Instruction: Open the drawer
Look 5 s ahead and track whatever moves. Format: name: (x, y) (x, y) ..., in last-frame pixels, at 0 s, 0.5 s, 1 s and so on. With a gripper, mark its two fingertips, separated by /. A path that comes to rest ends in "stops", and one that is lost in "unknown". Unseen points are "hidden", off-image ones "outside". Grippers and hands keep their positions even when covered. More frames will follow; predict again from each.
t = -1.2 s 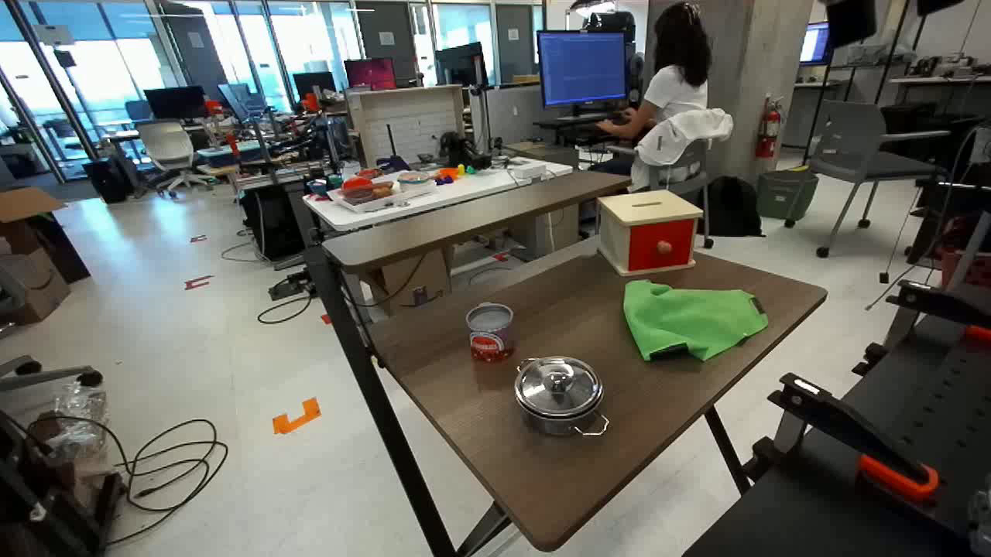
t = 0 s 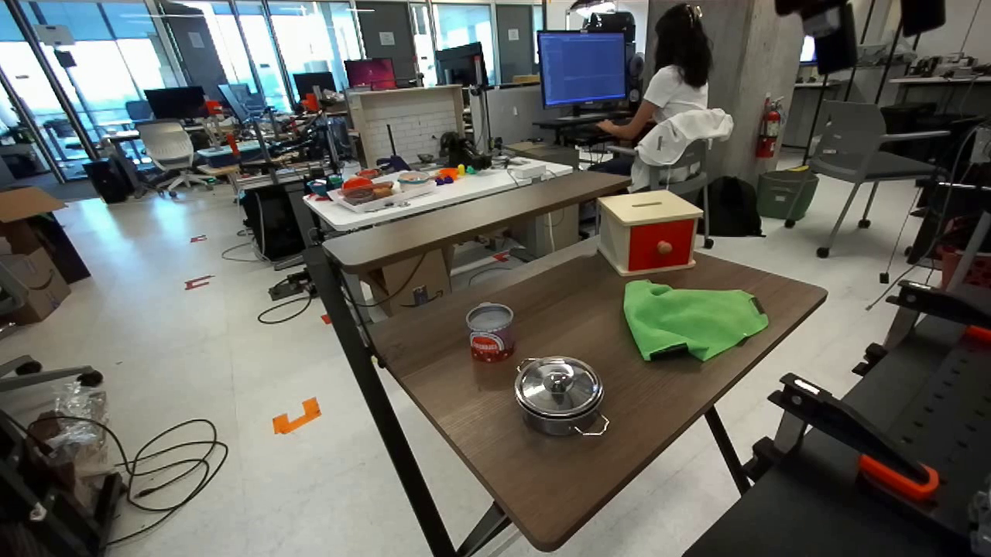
gripper: (922, 30)/(843, 68) (834, 121)/(760, 153) (752, 148)/(686, 163) (714, 185)/(658, 193) (707, 218)/(656, 225) (694, 231)/(644, 234) (689, 240)/(640, 243) (685, 245)/(641, 248) (672, 253)/(655, 254) (673, 254)/(659, 255) (677, 256)/(663, 258)

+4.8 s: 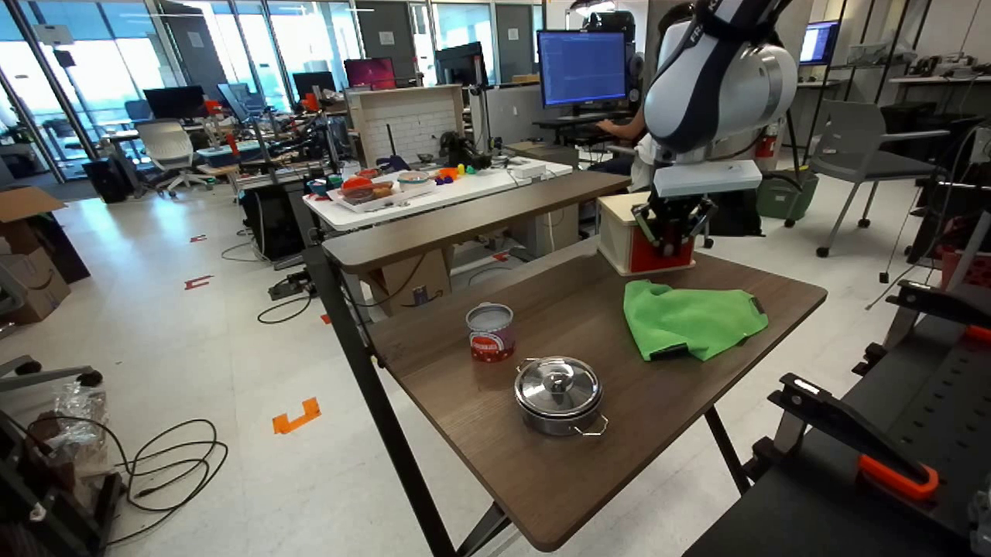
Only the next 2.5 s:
red-fronted wooden drawer: (657, 241) (662, 248) (669, 257) (674, 263) stops
green cloth: (692, 320) (692, 321) (697, 325) (701, 333) stops
gripper: (675, 254)/(661, 256) (682, 261)/(667, 263) (690, 270)/(675, 273) (696, 278)/(681, 282) (730, 297)/(694, 306) (747, 279)/(690, 293)

